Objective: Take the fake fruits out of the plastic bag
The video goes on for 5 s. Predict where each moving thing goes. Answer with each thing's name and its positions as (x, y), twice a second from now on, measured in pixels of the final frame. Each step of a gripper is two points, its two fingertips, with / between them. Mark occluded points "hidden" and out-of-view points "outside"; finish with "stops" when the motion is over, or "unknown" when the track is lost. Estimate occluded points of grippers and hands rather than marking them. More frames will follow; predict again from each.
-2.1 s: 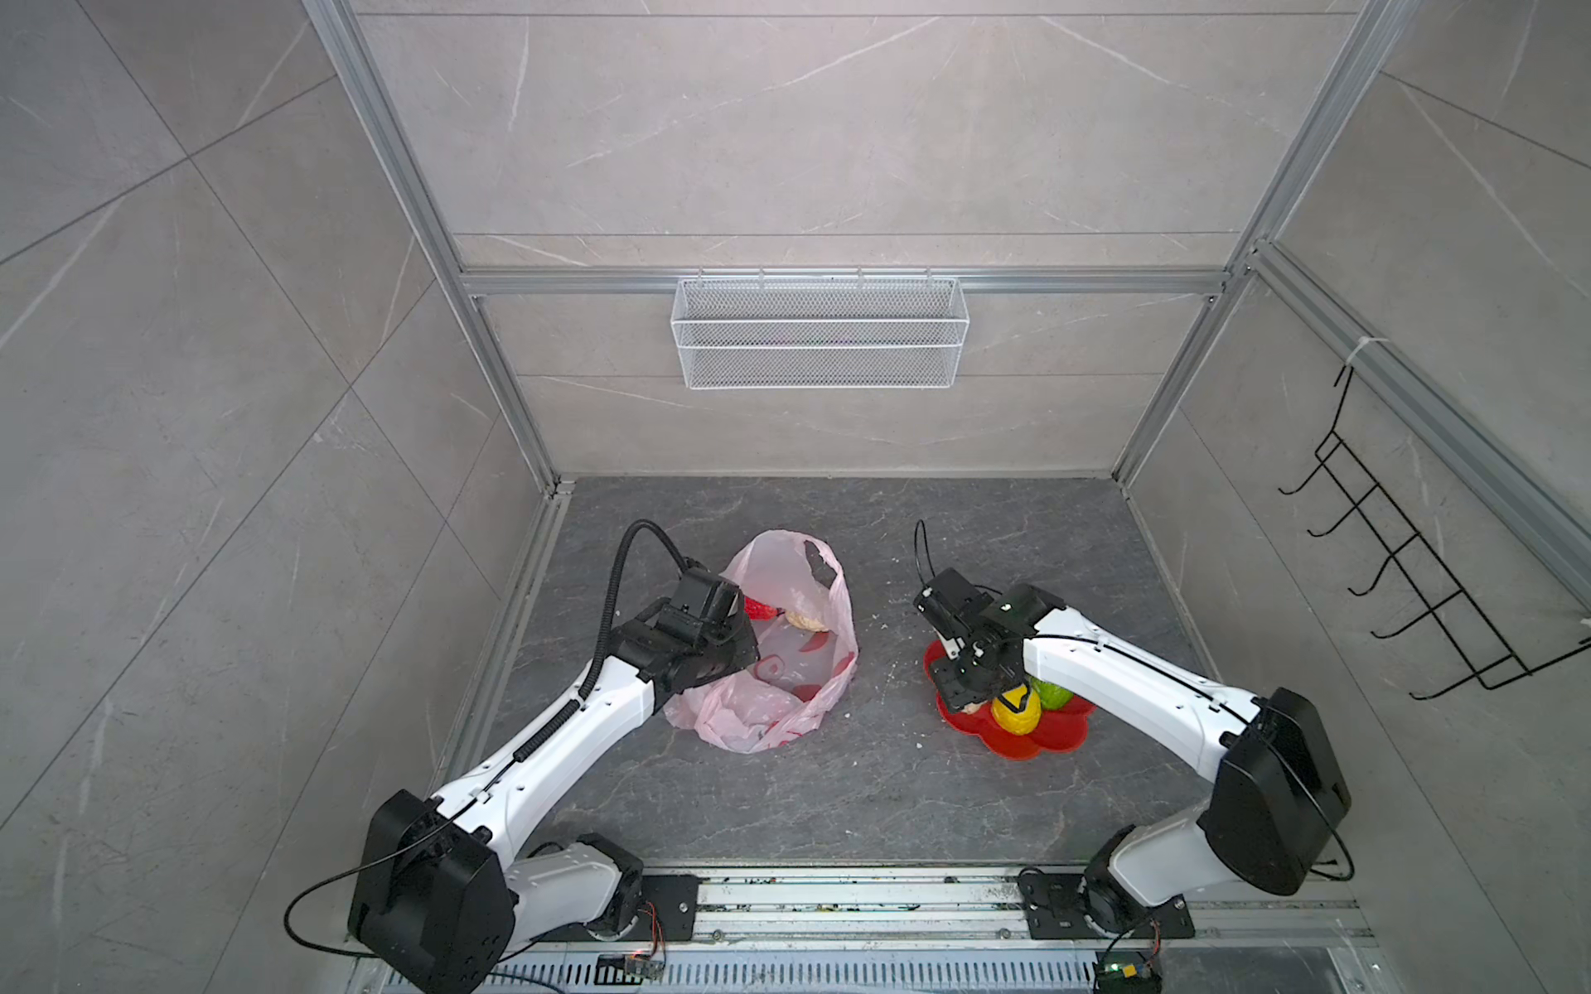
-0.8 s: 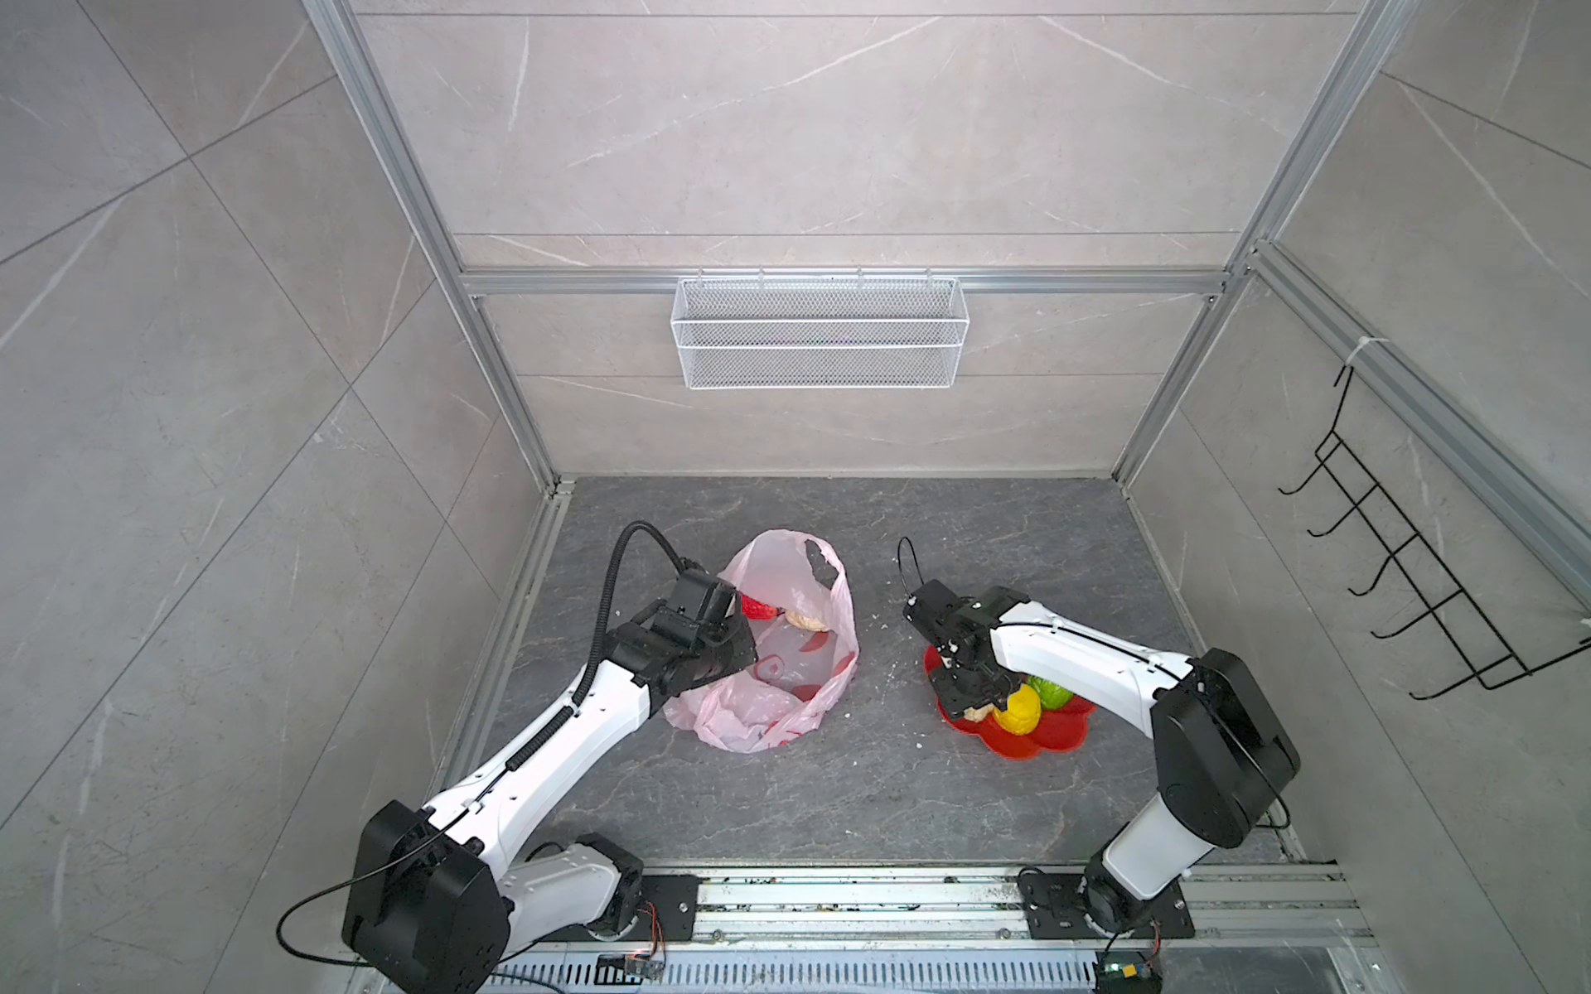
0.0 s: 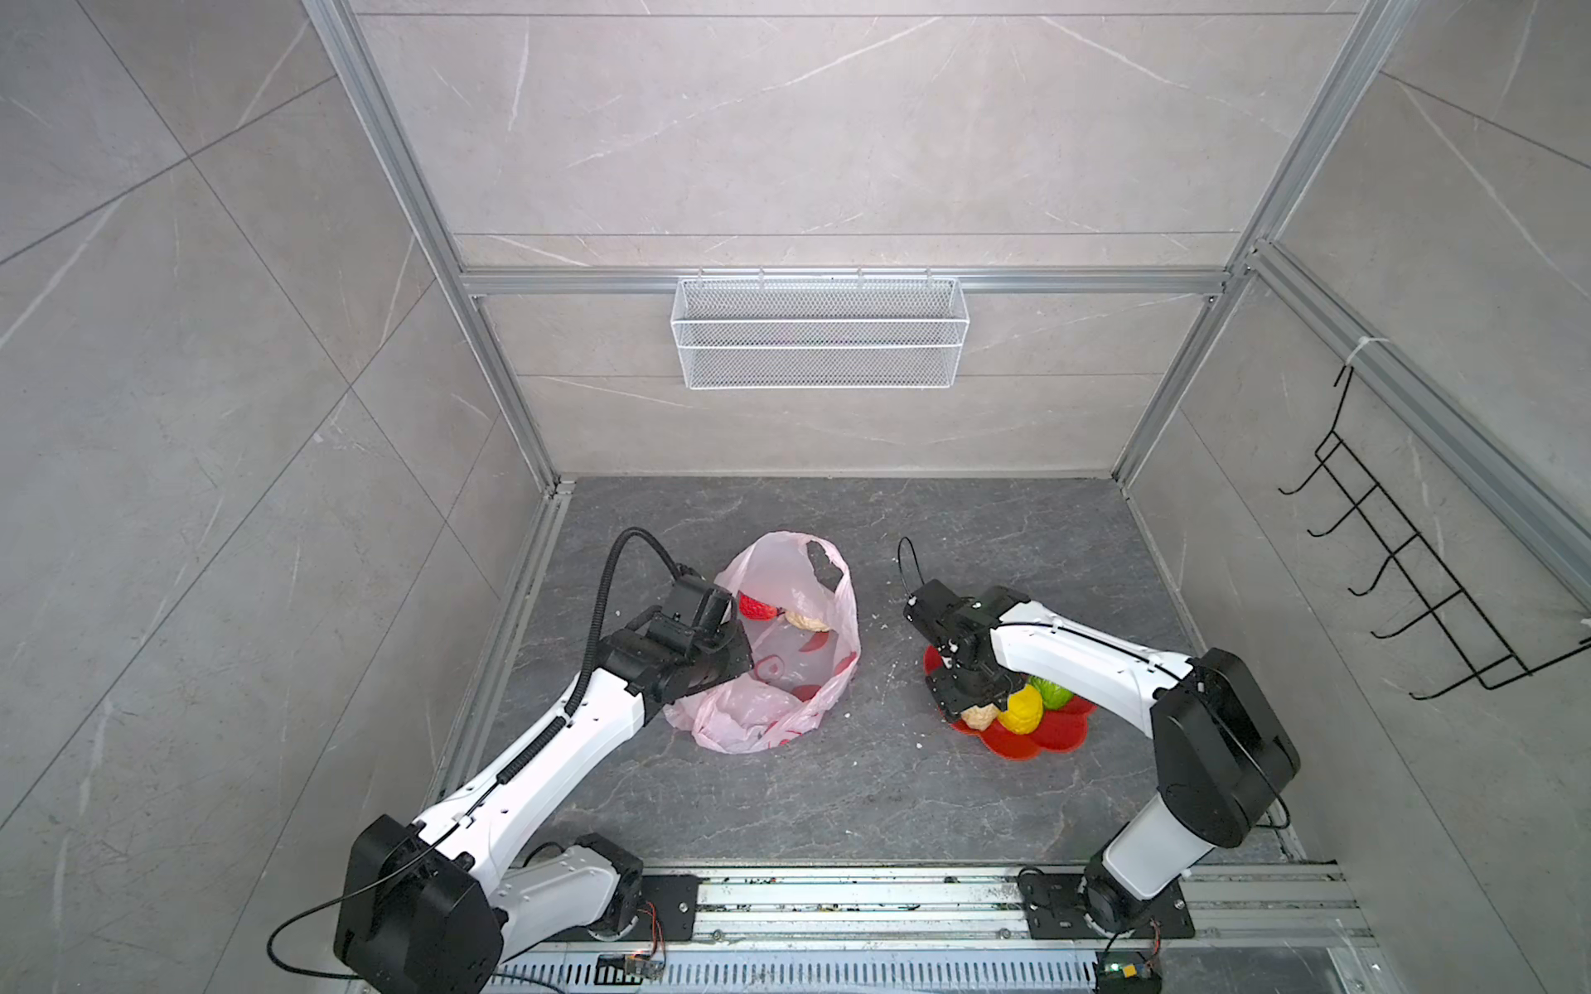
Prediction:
pink plastic bag: (776, 651) (778, 651) (778, 651) (776, 650) (773, 649) (773, 609) (803, 644) (800, 620) (801, 628) (805, 649) (805, 646)
red apple: (758, 611) (758, 611) (758, 611) (759, 612) (761, 614) (778, 611) (805, 671) hidden hidden (793, 673) (793, 673)
yellow banana: hidden hidden hidden hidden hidden (753, 606) (803, 651) hidden hidden (778, 631) (778, 631)
robot's left gripper: (736, 654)/(738, 654) (735, 655)/(736, 655) (733, 657)/(735, 657) (733, 661)/(735, 660) (737, 658)/(738, 658) (743, 638)/(744, 637) (743, 633)/(745, 633) (725, 628)/(727, 628) (684, 595)/(686, 594) (736, 644)/(737, 643) (748, 652)/(750, 652)
robot's right gripper: (954, 709)/(995, 689) (941, 656)/(986, 641) (847, 639)/(888, 618) (787, 602)/(819, 589) (804, 580)/(806, 580) (793, 527)/(793, 526) (789, 569)/(790, 569) (817, 524)/(817, 523) (814, 532)/(816, 530) (862, 596)/(893, 586) (915, 640)/(932, 633)

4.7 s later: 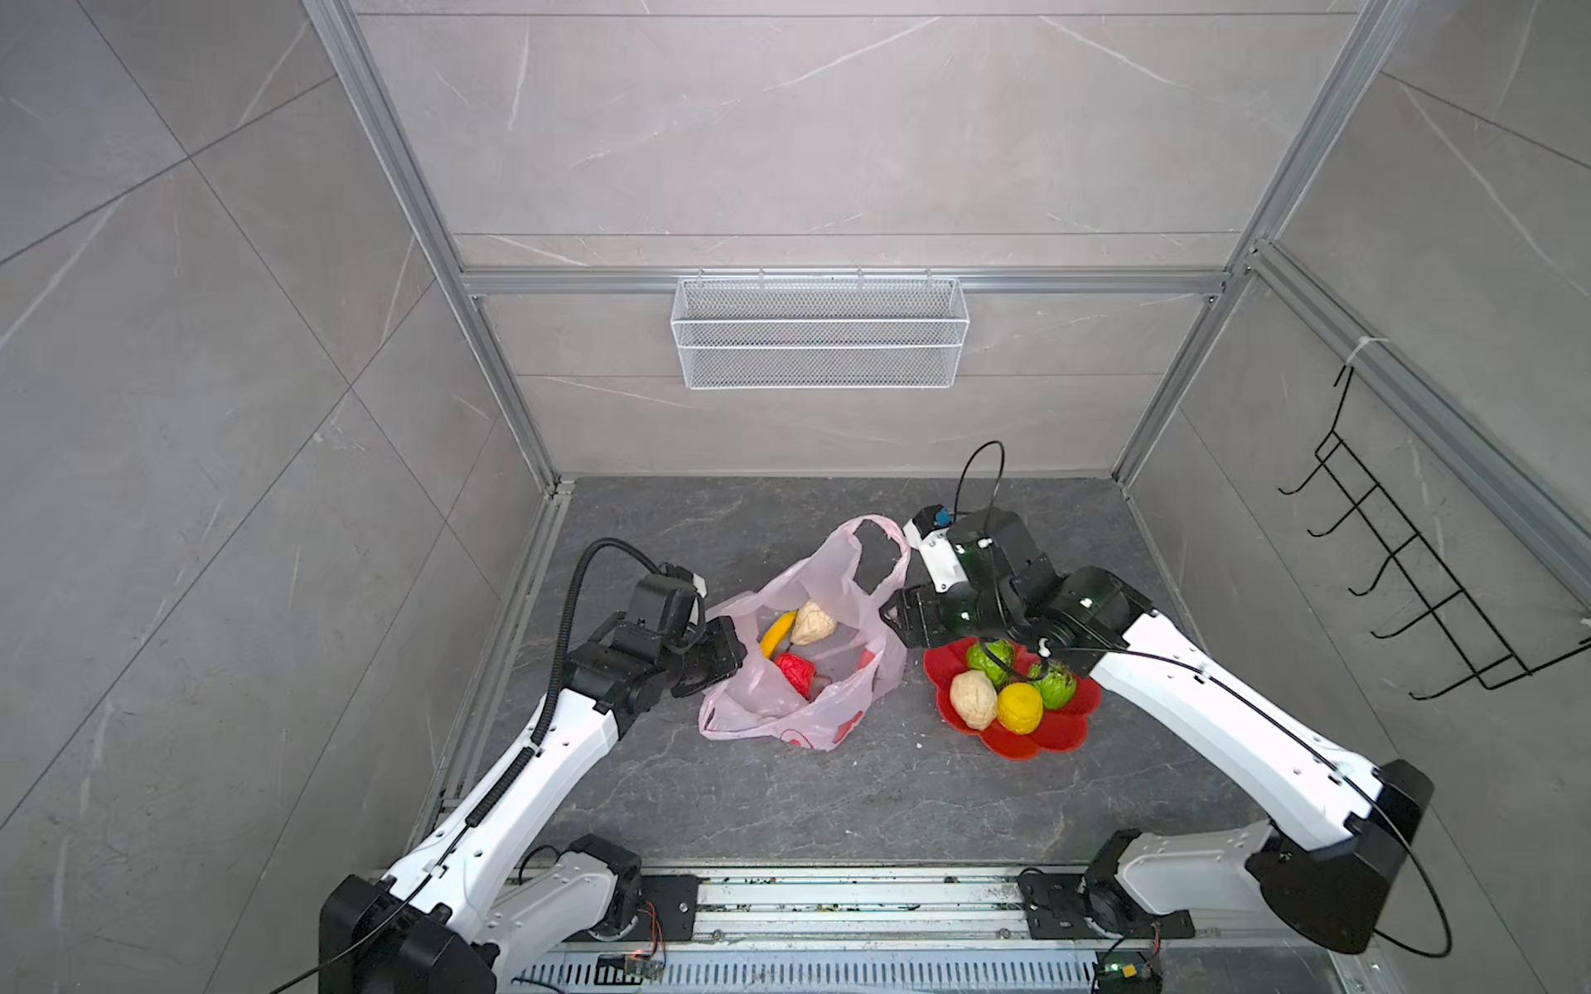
red apple: (793, 673) (793, 673) (793, 673) (797, 673) (805, 670) (808, 668) (808, 668) (810, 664) (813, 651) stops
robot's left gripper: (744, 652)/(745, 651) (756, 665)/(757, 665) (765, 686)/(766, 685) stops
robot's right gripper: (882, 614)/(921, 602) (856, 648)/(868, 643) (782, 676)/(790, 675) (844, 716)/(852, 715) (862, 680)/(875, 680) (831, 652)/(856, 655) (818, 637)/(854, 648) (809, 621)/(850, 635) (812, 602)/(853, 619) (804, 601)/(846, 615) (801, 588)/(843, 601)

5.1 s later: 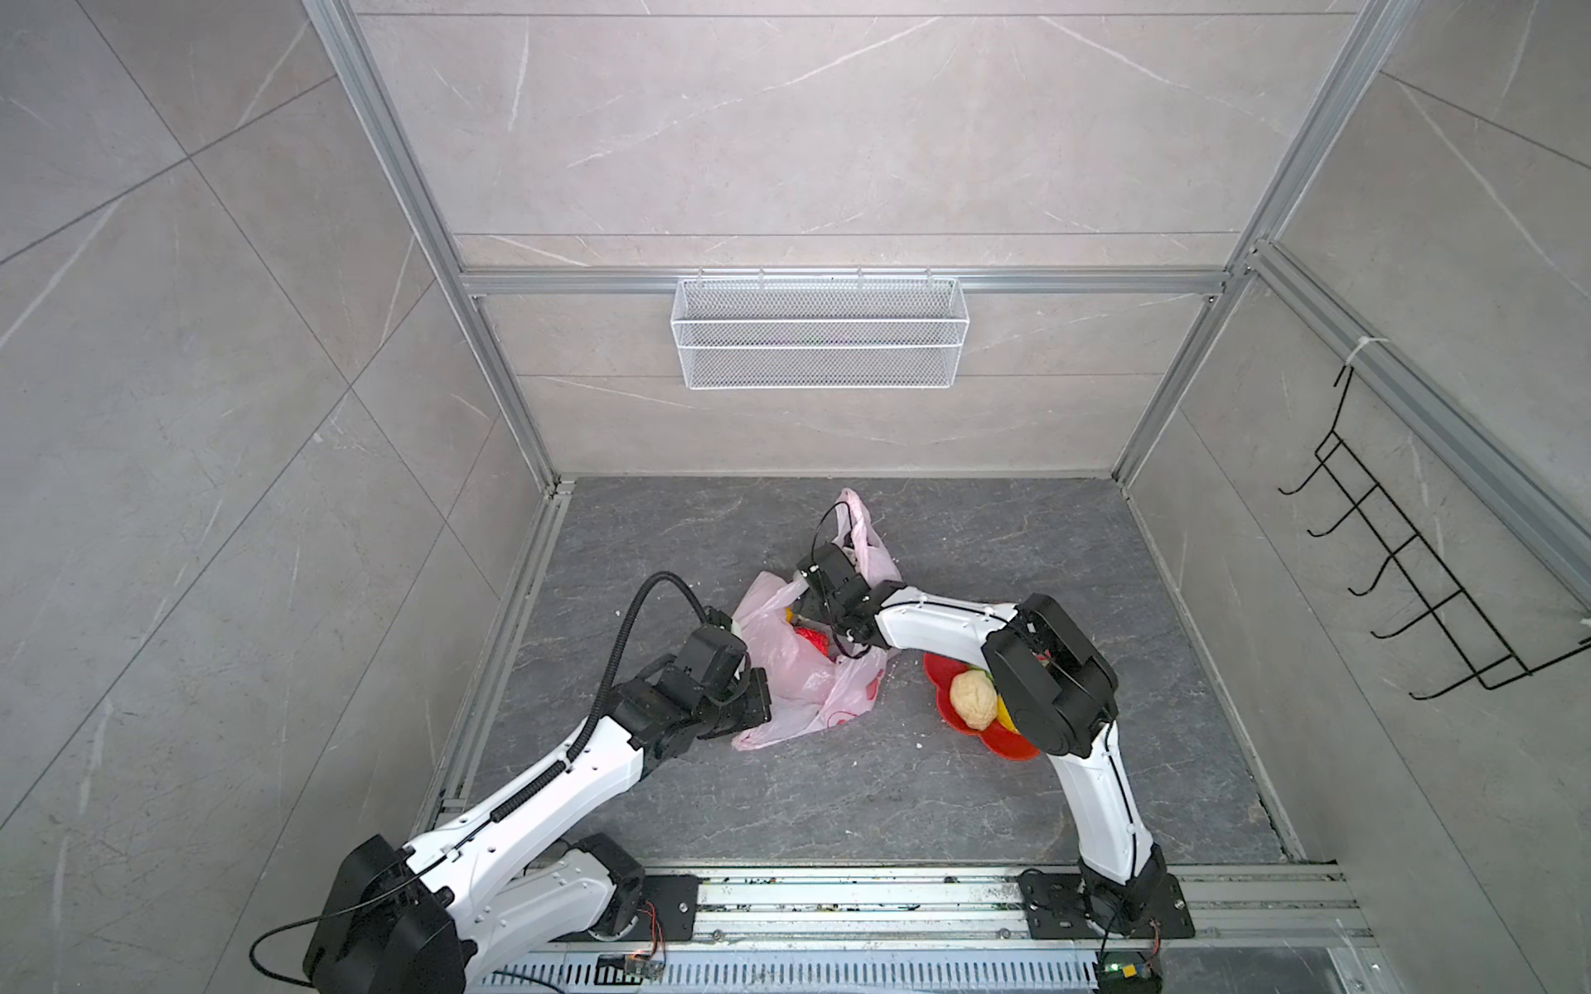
pink plastic bag: (818, 636) (818, 636) (818, 634) (815, 626) (815, 621) (823, 619) stops
beige pear: hidden hidden hidden hidden (808, 604) (803, 606) (820, 649) (895, 654) (997, 656) (1027, 657) (1037, 641)
robot's left gripper: (766, 699)/(767, 699) (764, 700)/(766, 700) (763, 698)/(764, 697) (759, 678)/(760, 677) (757, 667)/(759, 667) (762, 647)/(764, 647) (757, 629)/(759, 629) (750, 614)/(751, 613) (739, 609)/(741, 608) stops
robot's right gripper: (802, 590)/(844, 603) (806, 592)/(836, 601) (801, 597)/(831, 604) (800, 591)/(831, 597) (796, 593)/(827, 597) (789, 597)/(820, 600) (804, 639)/(836, 639) (883, 639)/(920, 636) (989, 640)/(1030, 643) (1013, 644)/(1052, 650) (1022, 629)/(1058, 637)

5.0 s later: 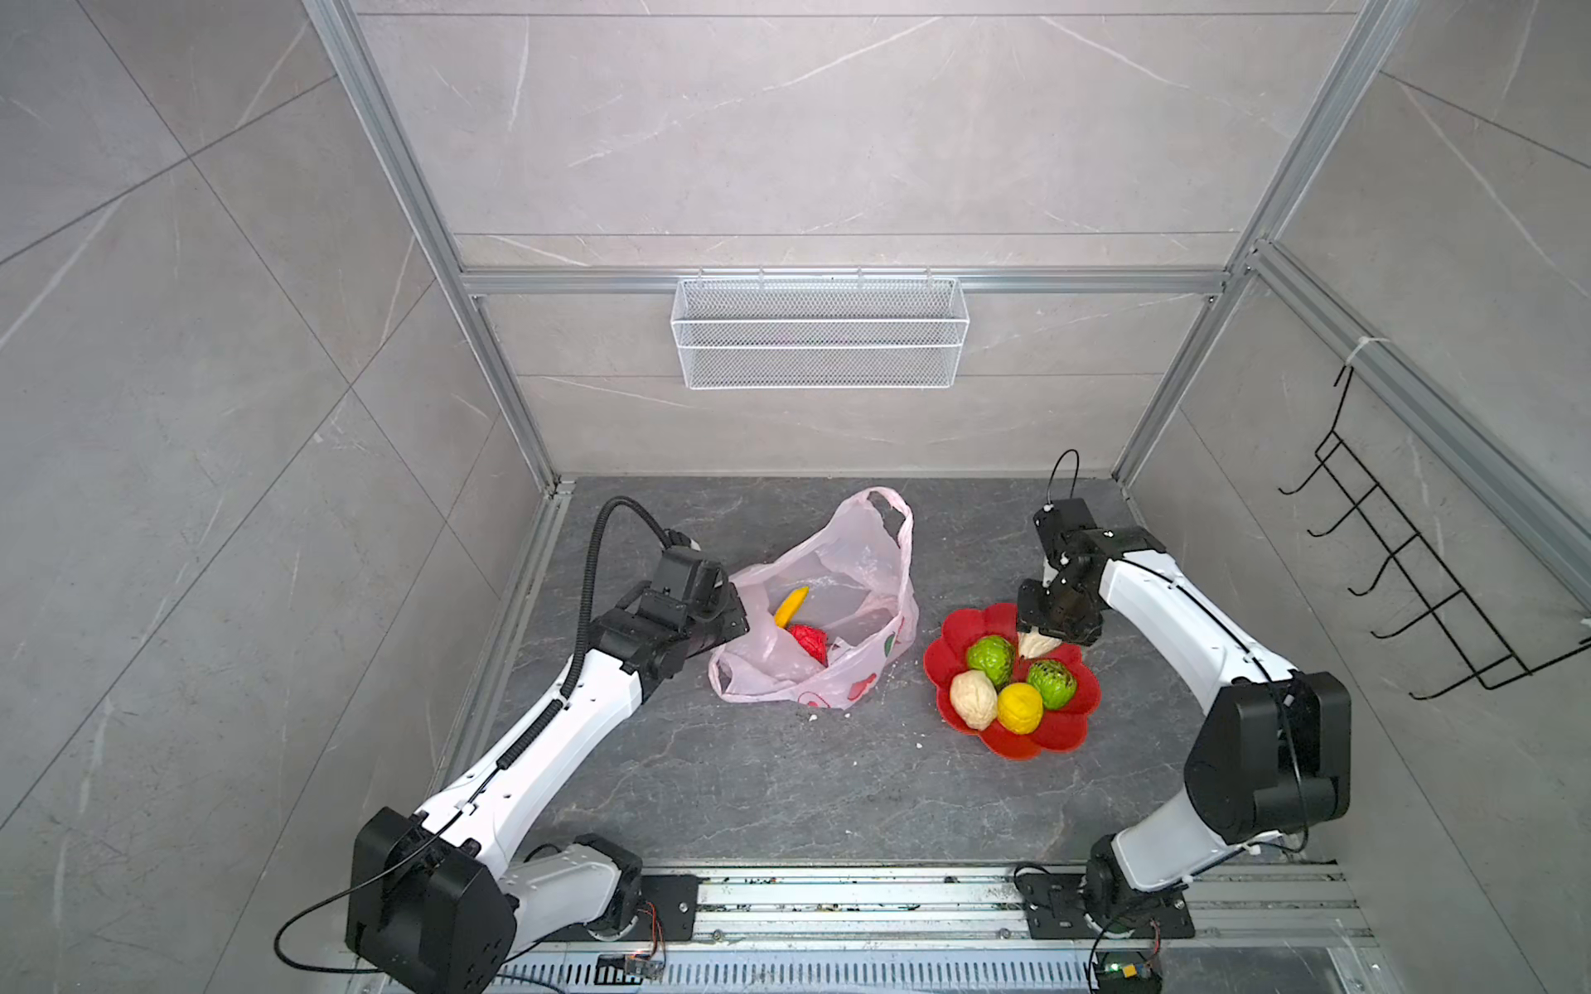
robot's left gripper: (730, 613)/(731, 612) (729, 618)/(730, 617) (728, 618)/(730, 617) (727, 617)/(729, 617) (726, 620)/(727, 619) (722, 623)/(724, 622) (722, 624)/(724, 623) (733, 632)/(734, 631) (736, 672)/(738, 671) (736, 685)/(738, 685) (729, 702)/(731, 702)
robot's right gripper: (1022, 629)/(1058, 637) (1019, 632)/(1056, 639) (1017, 642)/(1052, 649) (1014, 648)/(1049, 653) (1013, 649)/(1049, 655) (1008, 648)/(1052, 655) (1013, 632)/(1060, 641) (1030, 609)/(1079, 619) (923, 591)/(954, 585) (765, 637)/(787, 631) (772, 642)/(790, 639)

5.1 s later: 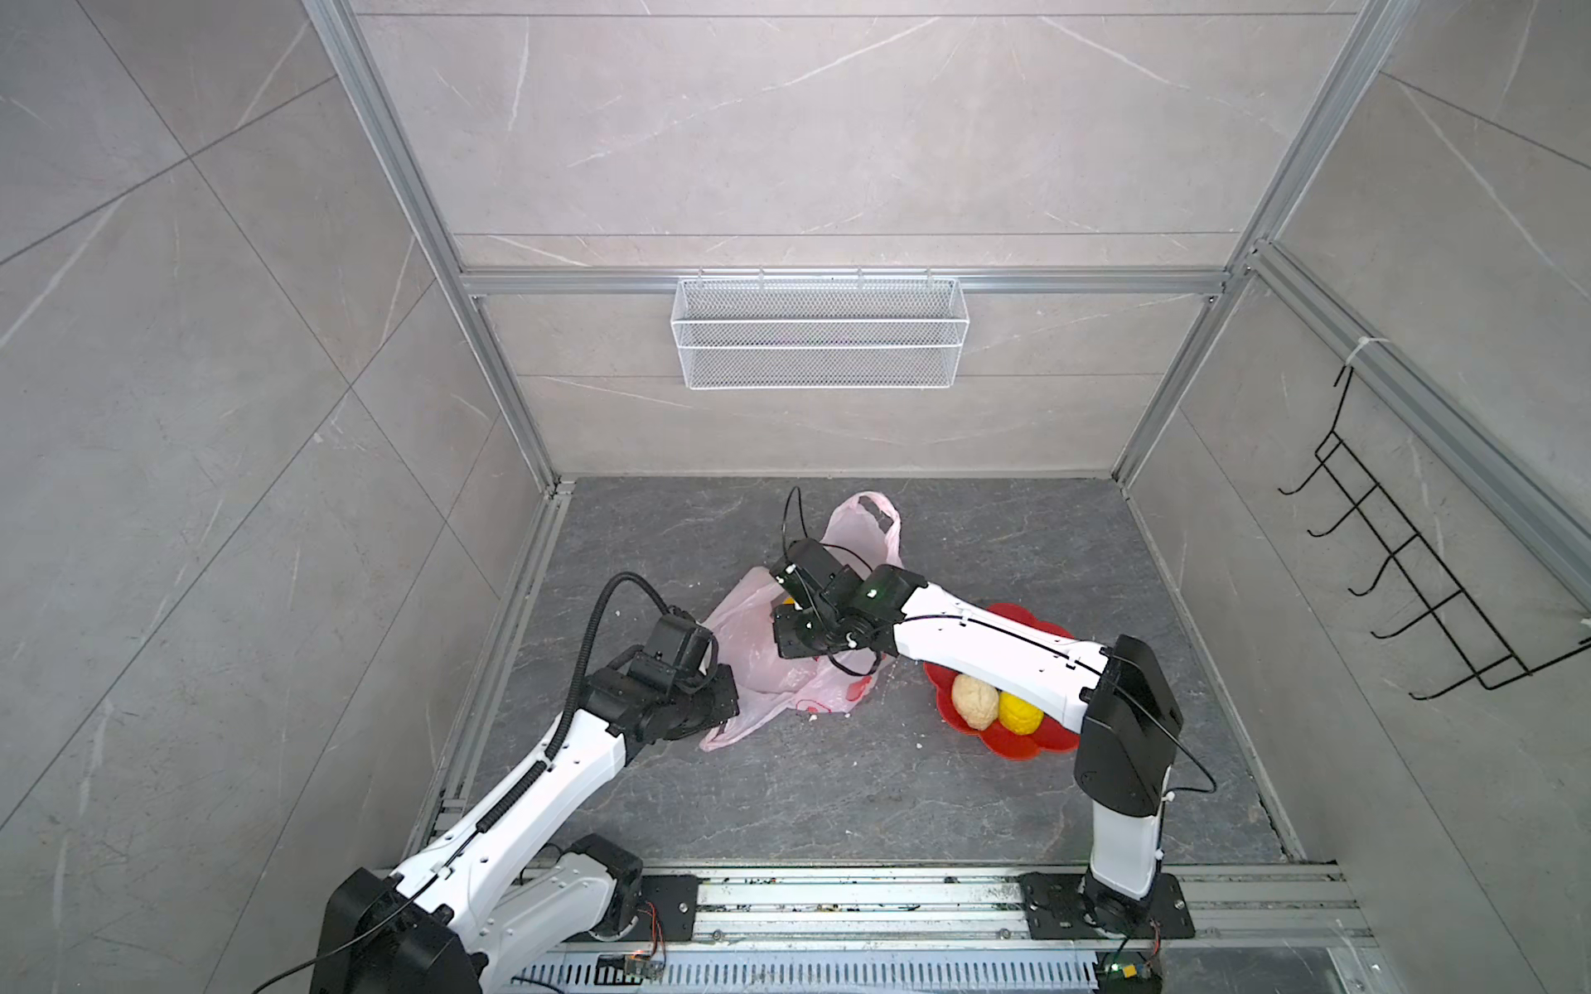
robot's right gripper: (779, 638)/(797, 636) (822, 672)/(838, 669) (828, 688)/(843, 685) (821, 637)/(842, 636) (796, 630)/(825, 628) (794, 634)/(827, 631) (783, 650)/(825, 644) (778, 651)/(821, 645) (781, 645)/(814, 640) (784, 644)/(814, 639) (785, 624)/(815, 620)

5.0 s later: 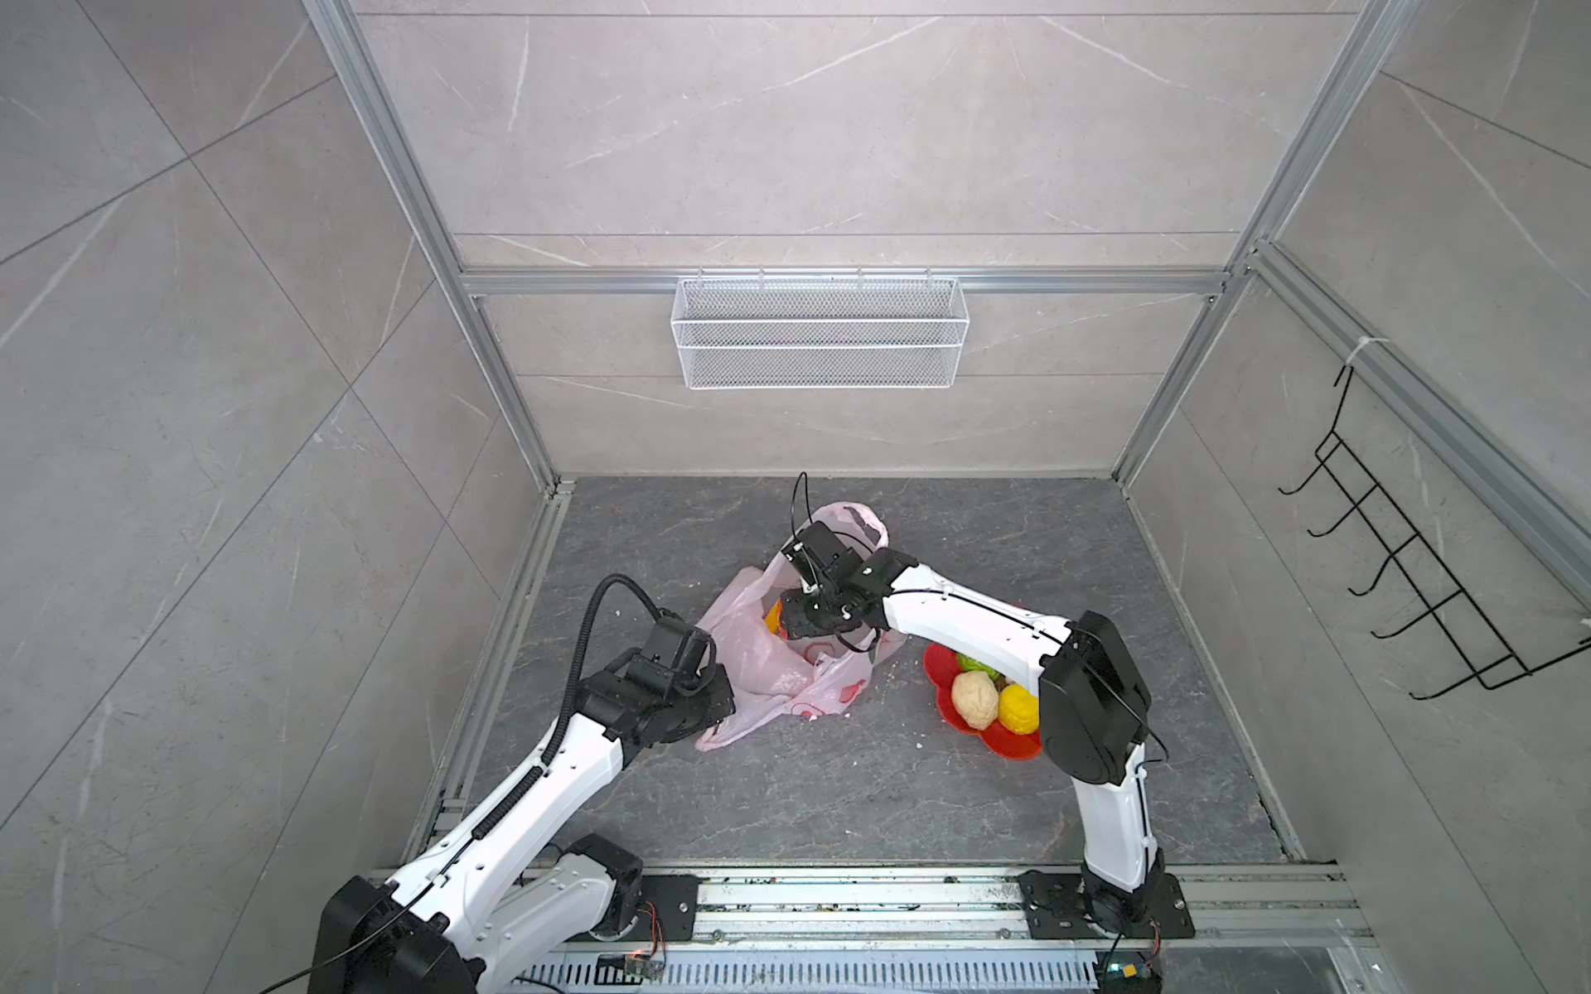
red apple: (800, 621) (783, 611) (786, 610) (898, 586) (986, 620) (1003, 627) stops
robot's left gripper: (722, 701)/(723, 701) (724, 678)/(725, 677) (725, 655)/(726, 654) stops
robot's right gripper: (784, 623)/(815, 618) (777, 619)/(807, 613) (775, 617)/(805, 608) (894, 595)/(926, 587) (976, 630)/(1011, 629) (988, 634)/(1023, 636) (989, 610)/(1021, 612) stops

